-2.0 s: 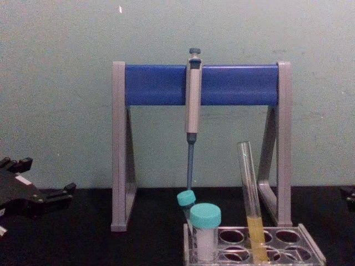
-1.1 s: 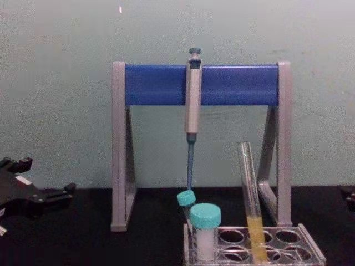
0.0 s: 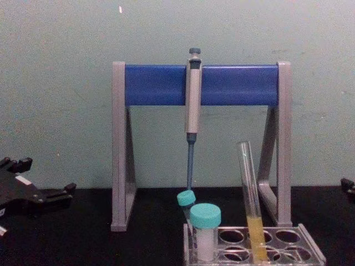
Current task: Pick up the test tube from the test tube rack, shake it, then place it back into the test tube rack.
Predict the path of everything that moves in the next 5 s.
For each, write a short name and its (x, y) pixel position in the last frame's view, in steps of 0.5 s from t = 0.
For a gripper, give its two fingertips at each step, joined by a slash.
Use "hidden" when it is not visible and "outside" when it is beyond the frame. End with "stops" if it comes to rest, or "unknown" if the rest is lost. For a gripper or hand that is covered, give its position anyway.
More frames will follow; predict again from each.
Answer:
robot's right gripper: (346, 182)/outside (322, 162)/outside (273, 160)/(308, 137) (243, 179)/(276, 158) (234, 187)/(268, 168) (231, 192)/(265, 174) (231, 192)/(264, 174) (232, 191)/(262, 174) (240, 186)/(255, 178) (245, 184)/(253, 180) (245, 185)/(253, 180)

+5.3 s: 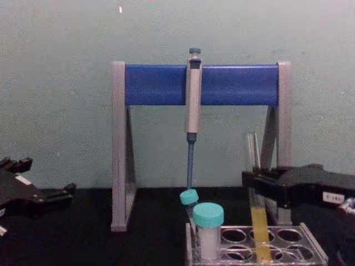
glass test tube with yellow liquid: (257, 199) (268, 163) (279, 138) (275, 133) (277, 139) (306, 138) (307, 128) (290, 122) (303, 136) (317, 134) (297, 125)
robot's right gripper: (246, 176)/(254, 172) (258, 137)/(266, 134) (279, 108)/(287, 104) (269, 109)/(278, 105) (262, 111)/(269, 107) (305, 115)/(313, 111) (303, 99)/(312, 94) (277, 94)/(286, 91) (290, 106)/(296, 104) (311, 111)/(319, 106) (290, 100)/(299, 96)

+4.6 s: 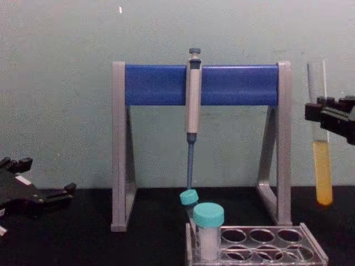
glass test tube with yellow liquid: (320, 132) (292, 124) (283, 131) (326, 136) (306, 119) (288, 124) (283, 138) (275, 149) (268, 158) (263, 168) (261, 180)
robot's right gripper: (309, 109)/(317, 103) (284, 99)/(293, 95) (278, 102)/(285, 99) (317, 109)/(324, 105) (299, 94)/(307, 90) (279, 92)/(286, 90) (279, 112)/(285, 108) (268, 123)/(275, 119) (261, 132)/(268, 129) (256, 142)/(263, 138) (253, 155)/(259, 150)

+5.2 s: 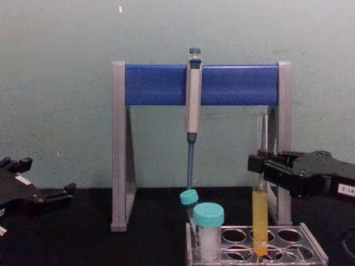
glass test tube with yellow liquid: (260, 185) (260, 194) (259, 198) (258, 202) (257, 203) (257, 203) (255, 205) stops
robot's right gripper: (252, 160)/(259, 156) (251, 171)/(258, 166) (250, 179)/(256, 174) (249, 181)/(256, 176) (248, 184)/(254, 179) (248, 183)/(255, 179) (243, 186)/(257, 175) (237, 191)/(263, 172) (237, 191)/(264, 171) (276, 140)/(310, 127) (321, 182)/outside

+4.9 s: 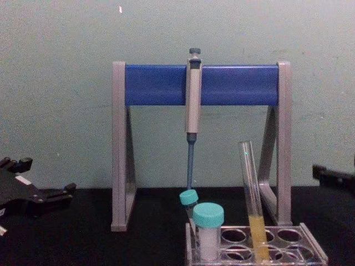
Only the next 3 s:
robot's right gripper: (317, 170)/outside (322, 198)/outside stops

